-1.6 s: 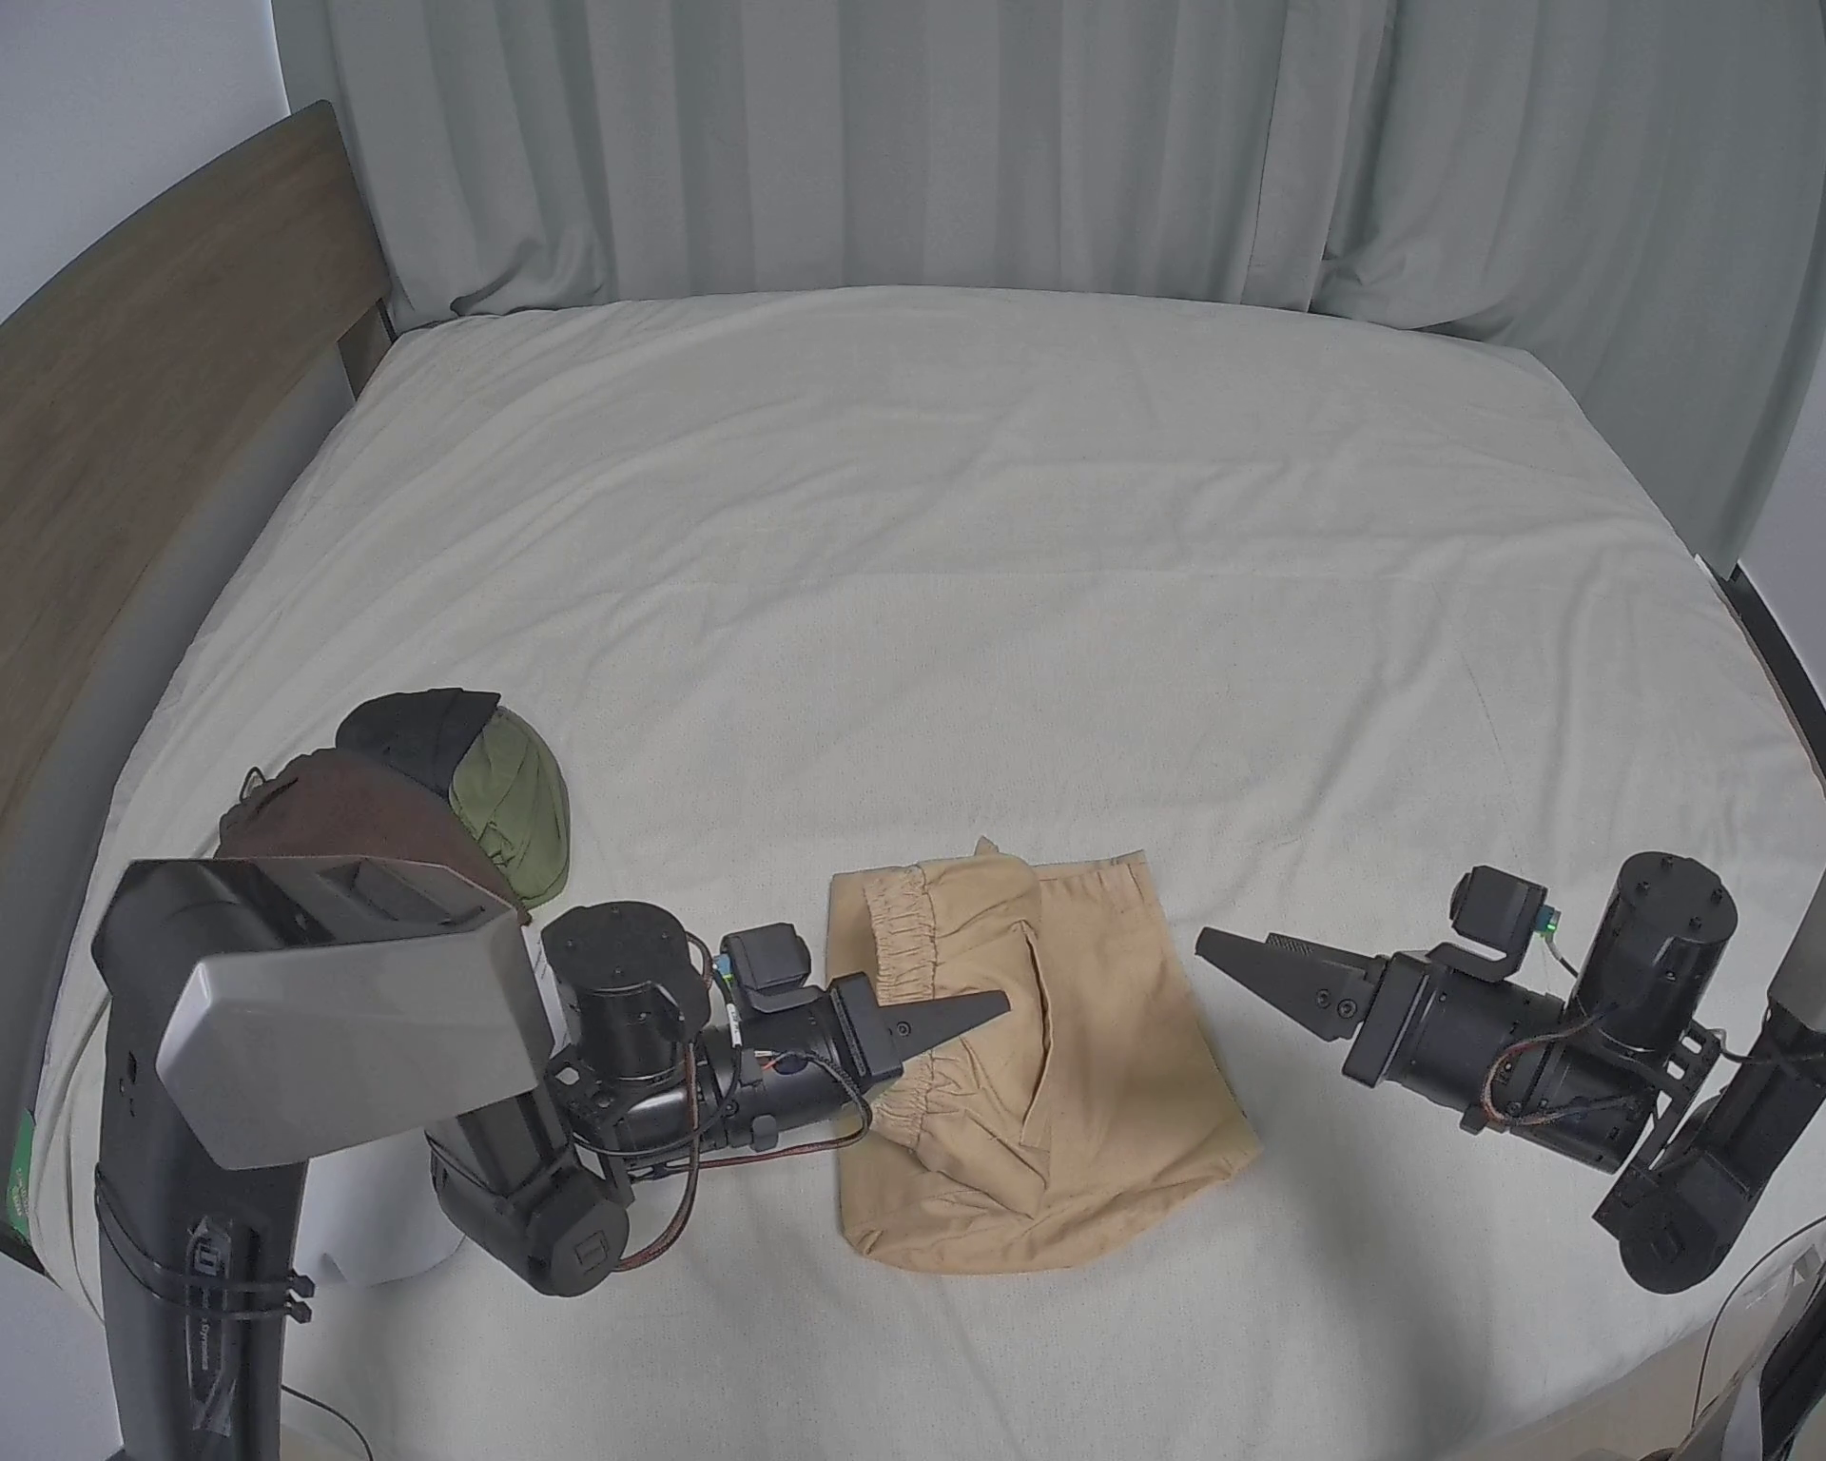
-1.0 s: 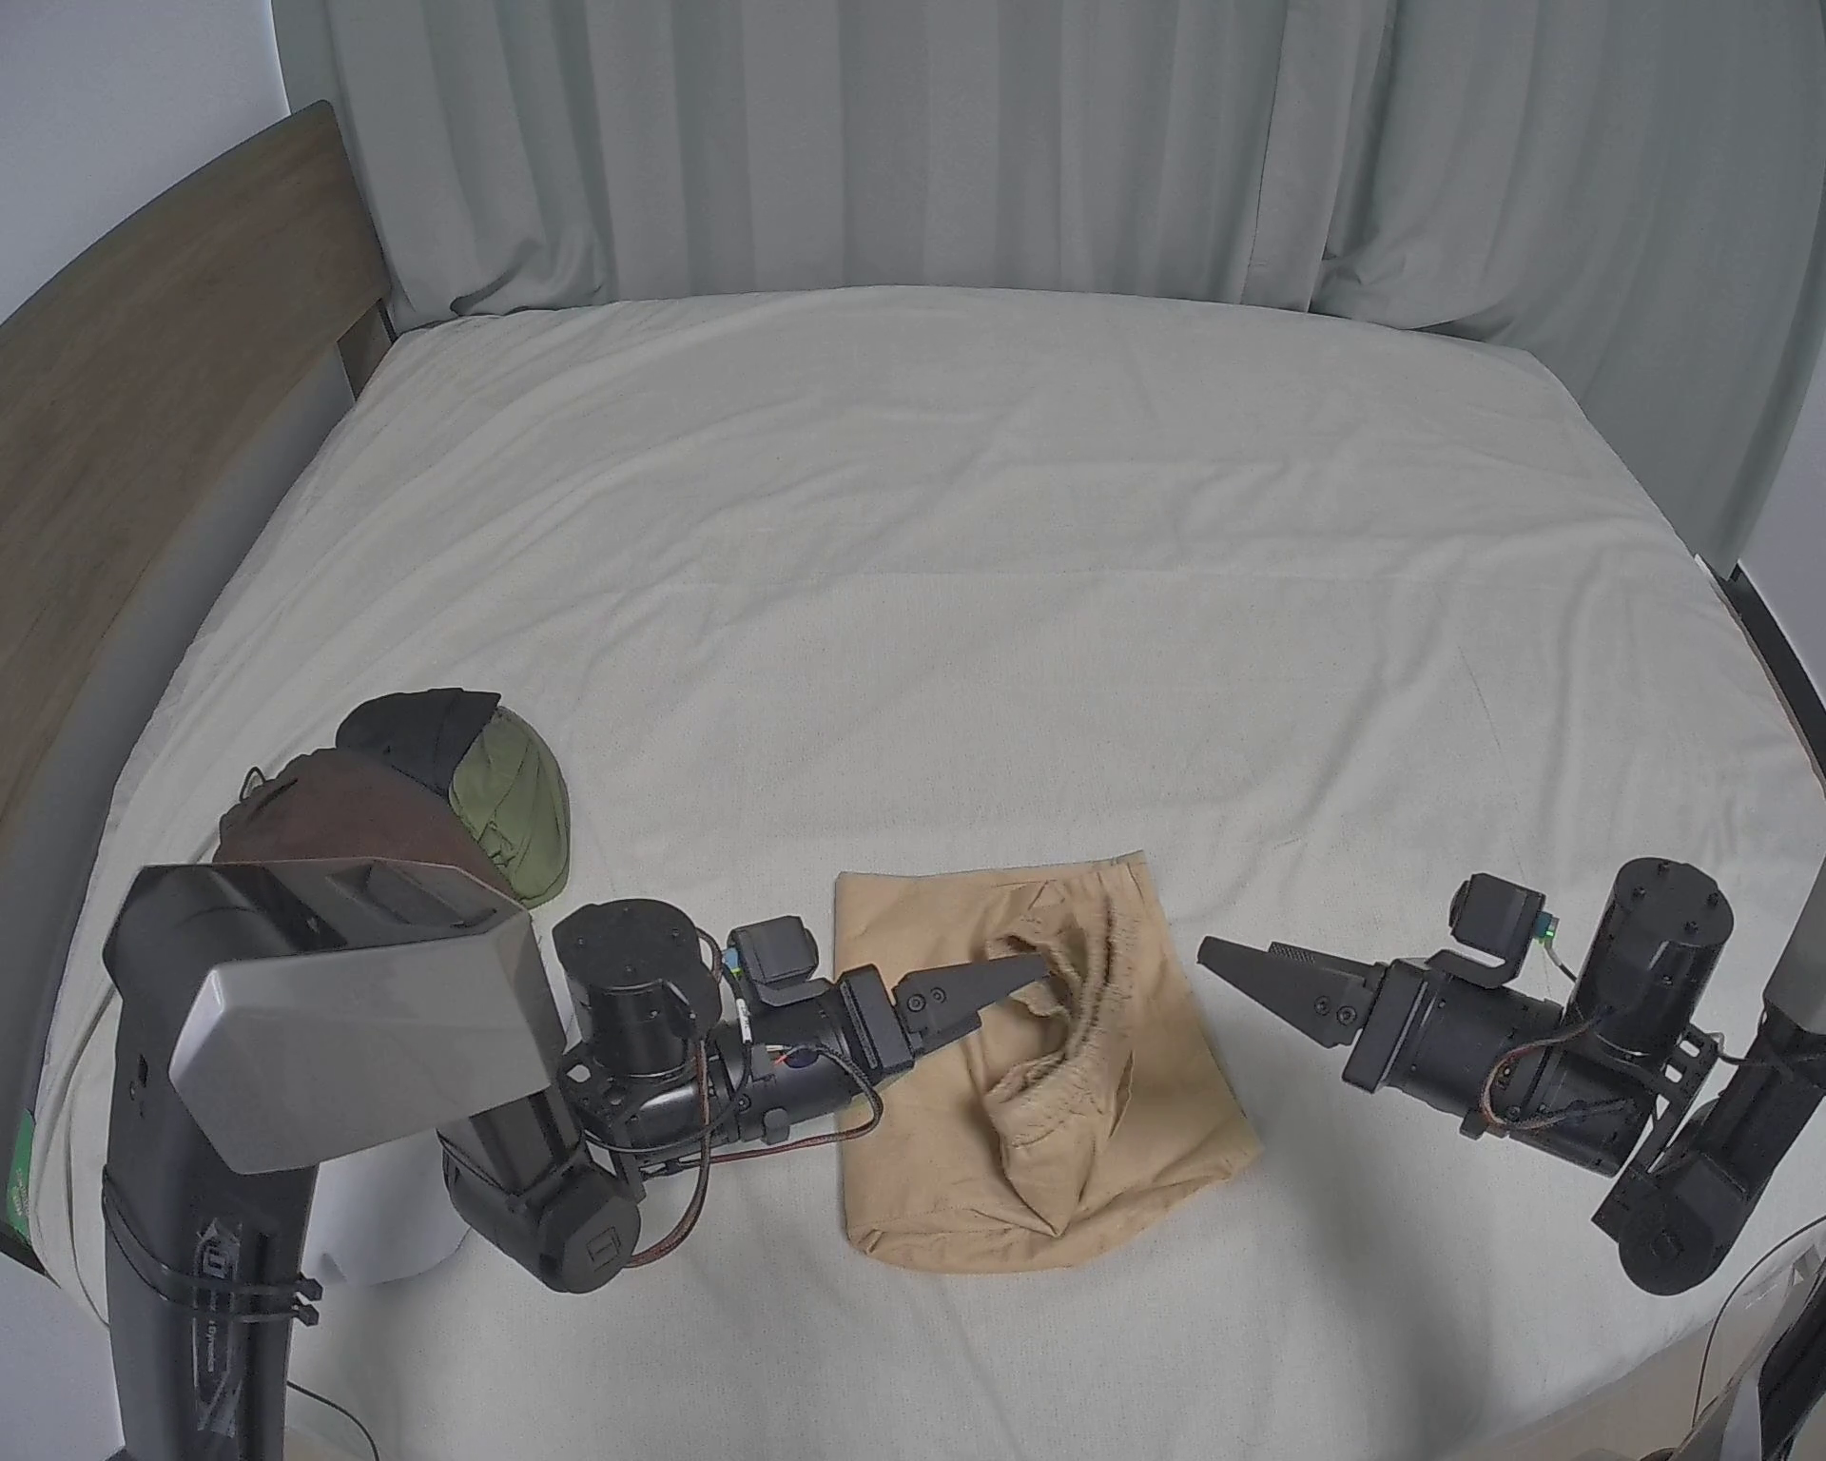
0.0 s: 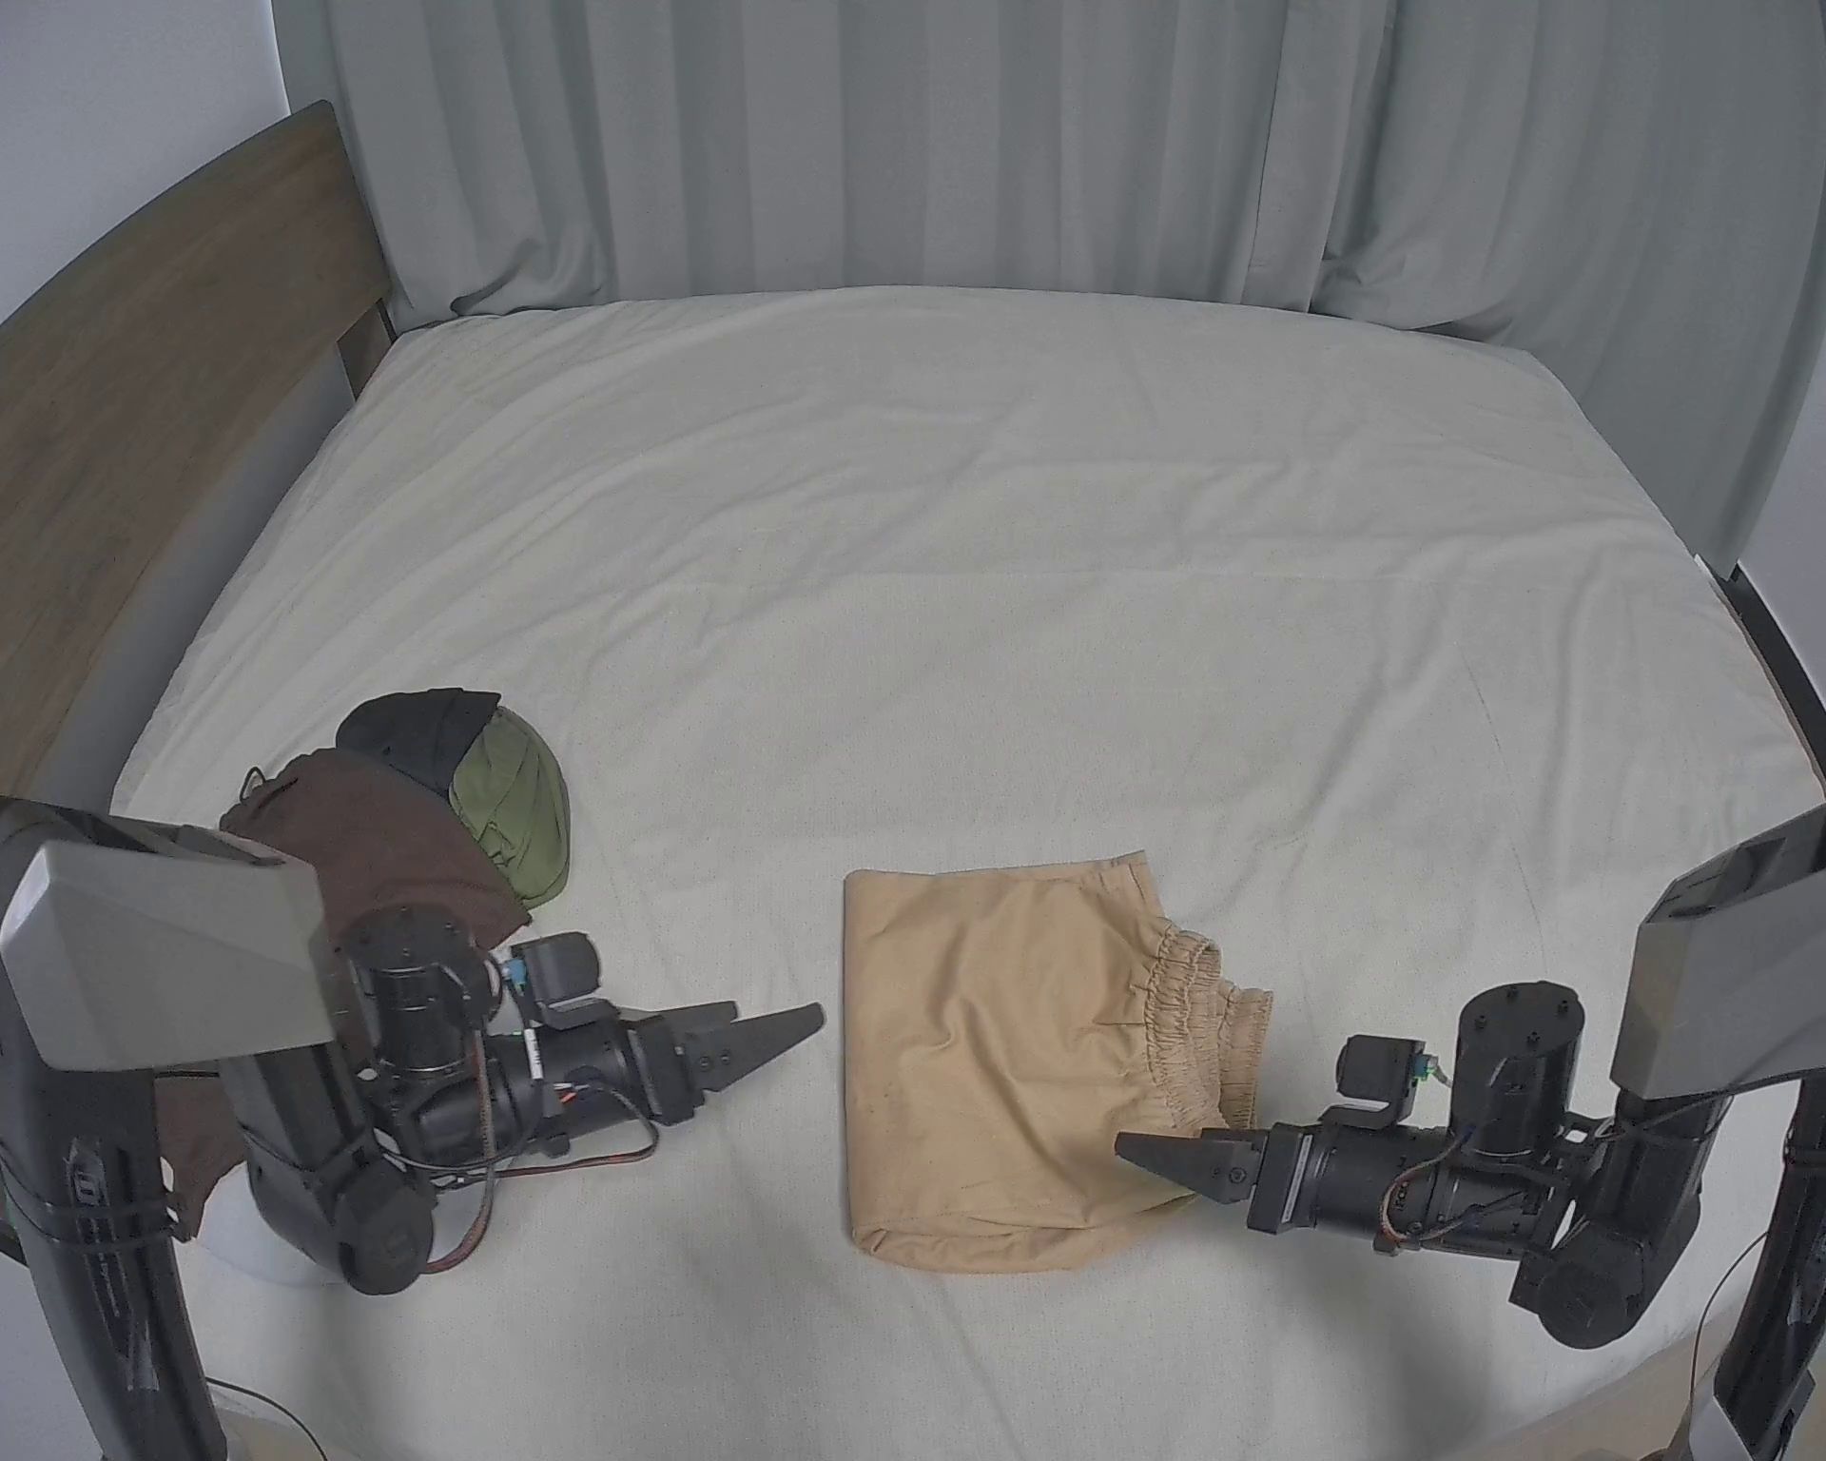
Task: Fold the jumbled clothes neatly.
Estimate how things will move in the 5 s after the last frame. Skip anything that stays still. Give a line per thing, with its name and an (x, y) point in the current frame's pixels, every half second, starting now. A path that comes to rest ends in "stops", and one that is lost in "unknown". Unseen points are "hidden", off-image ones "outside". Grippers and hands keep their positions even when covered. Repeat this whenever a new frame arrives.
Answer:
robot's left gripper: (742, 1028) (659, 1006) (667, 1020) (673, 1033) (675, 1039) (674, 1040) (678, 1042) (668, 1027) (656, 1011) stops
robot's right gripper: (1202, 1140) (1193, 1110) (1194, 1139) (1194, 1158) (1192, 1015) (1189, 997) (1199, 1020) (1273, 1082) (1272, 1148) (1203, 1159) (1195, 1145)

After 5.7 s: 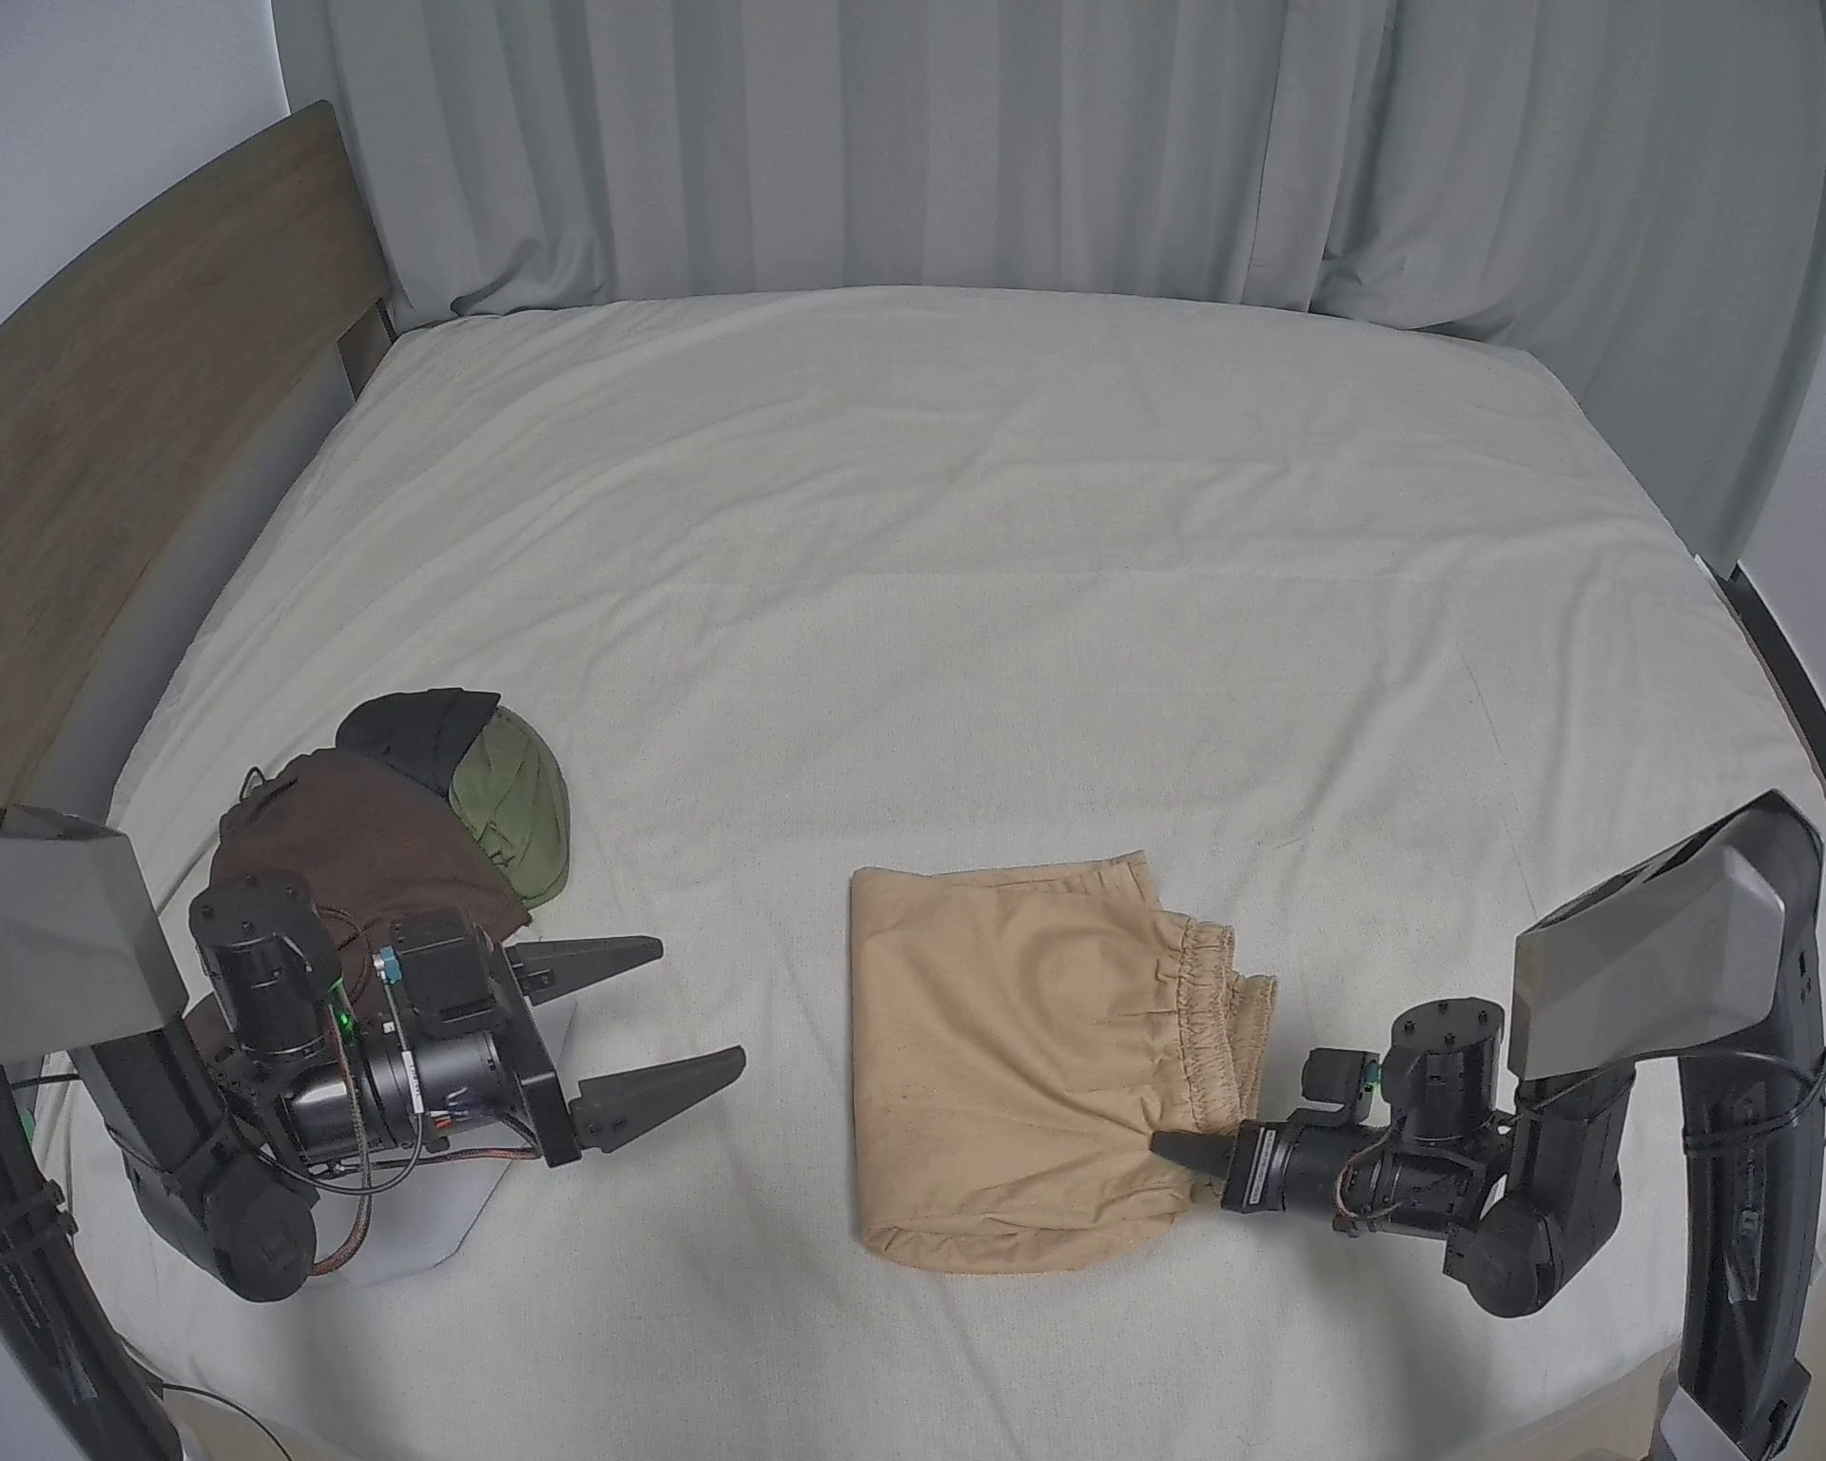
tan shorts: (1044, 1059) (1047, 1044) (1047, 1050) (1045, 1038) (1038, 985) (1023, 914) (1005, 850) (999, 785) (993, 719) (988, 661) (978, 625)
robot's left gripper: (652, 1015) (652, 1015) (650, 1010) (648, 1006) (627, 989) (618, 983) (619, 989) (619, 993) (622, 1004) (626, 1023) (623, 1045)
robot's right gripper: (1195, 1140) (1194, 1092) (1190, 1067) (1190, 1025) (1187, 930) (1174, 851) (1150, 777) (1140, 668) (1114, 611) (1097, 601) (1078, 547)

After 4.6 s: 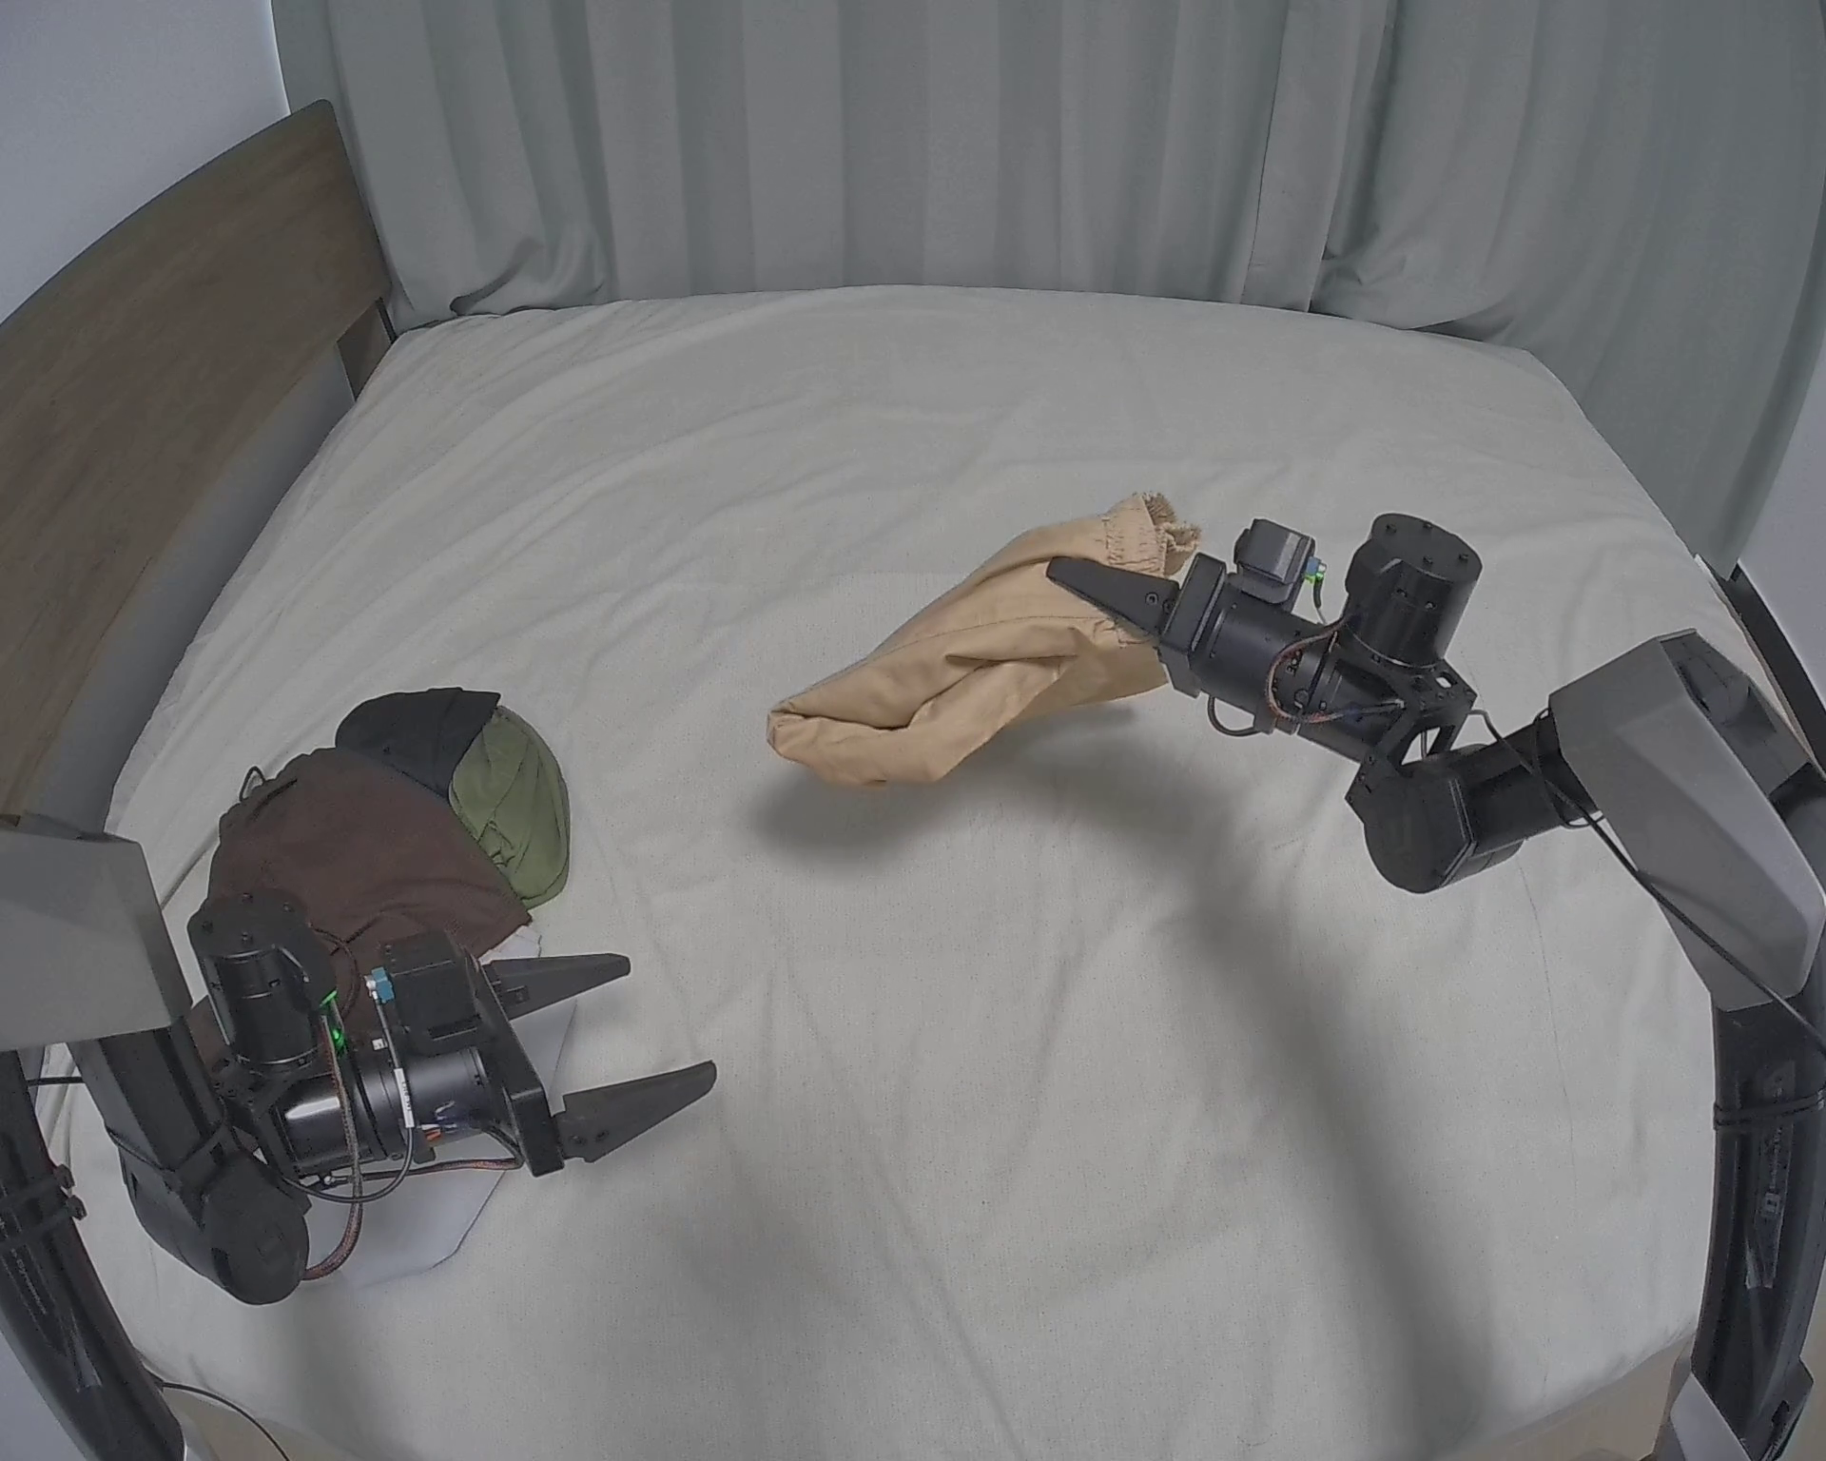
tan shorts: (987, 651) (976, 619) (981, 593) (983, 690) (986, 771) (993, 786) stops
robot's left gripper: (626, 1030) (627, 1050) (635, 1063) (630, 1061) (622, 1056) (619, 1053) (619, 1052) (617, 1046) (592, 1029) (566, 1001) (559, 968)
robot's right gripper: (1094, 582) (1075, 553) (1088, 536) (1089, 685) (1113, 783) (1121, 835) (1139, 840) (1242, 743) (1150, 766) (1089, 869) (1146, 733)

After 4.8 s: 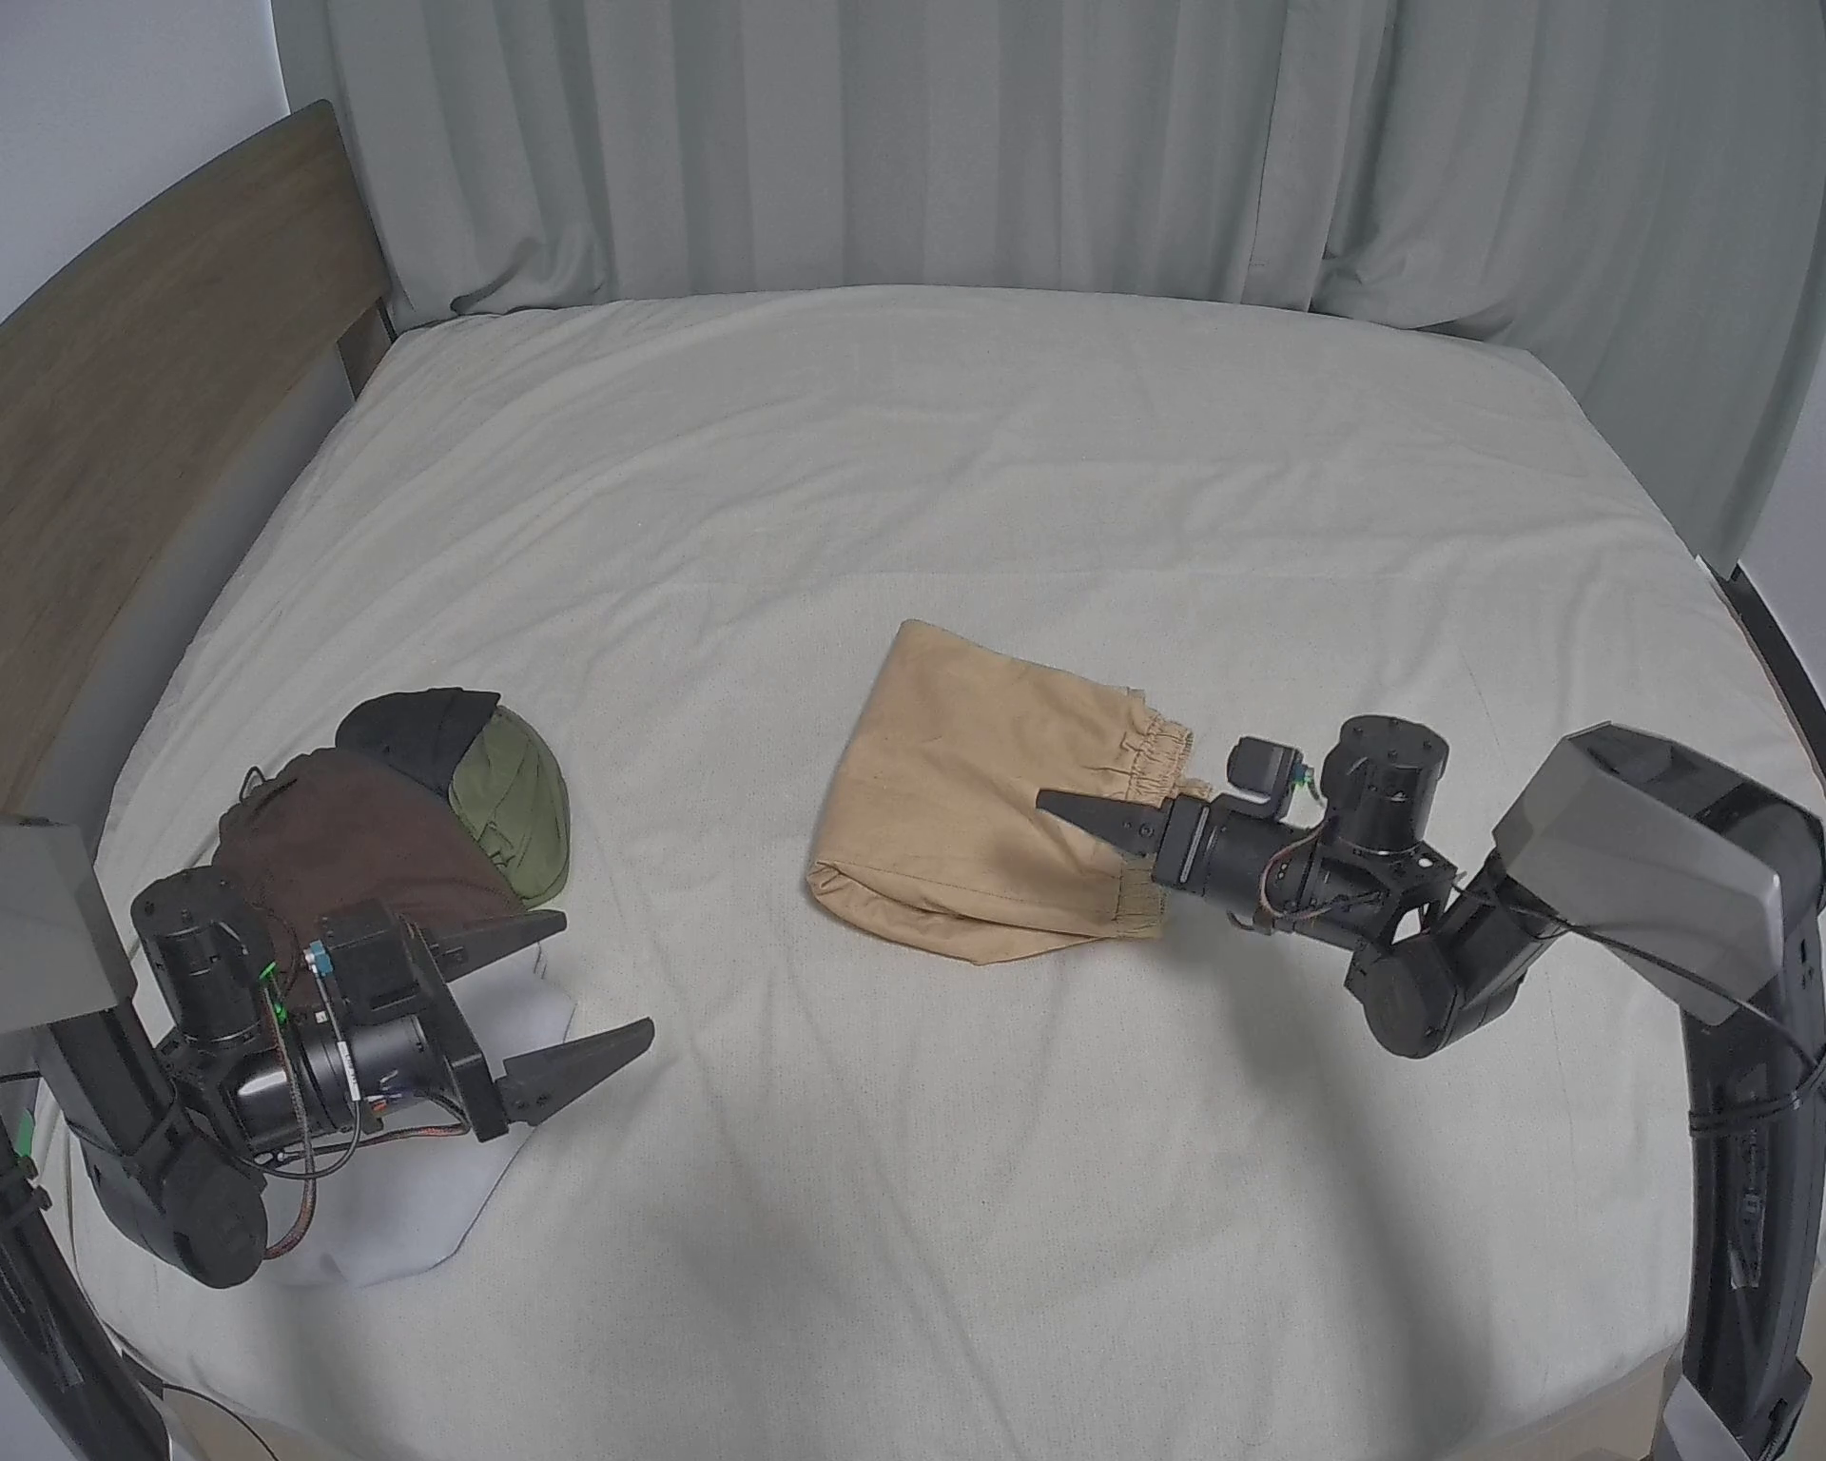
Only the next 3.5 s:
robot's left gripper: (564, 989) (541, 940) (493, 856) (368, 878) (234, 1036) (203, 1283) (184, 1347) (172, 1334)
robot's right gripper: (1106, 814) (1313, 612) (1583, 604) (1773, 641) outside outside (1740, 1279) (1794, 1212)

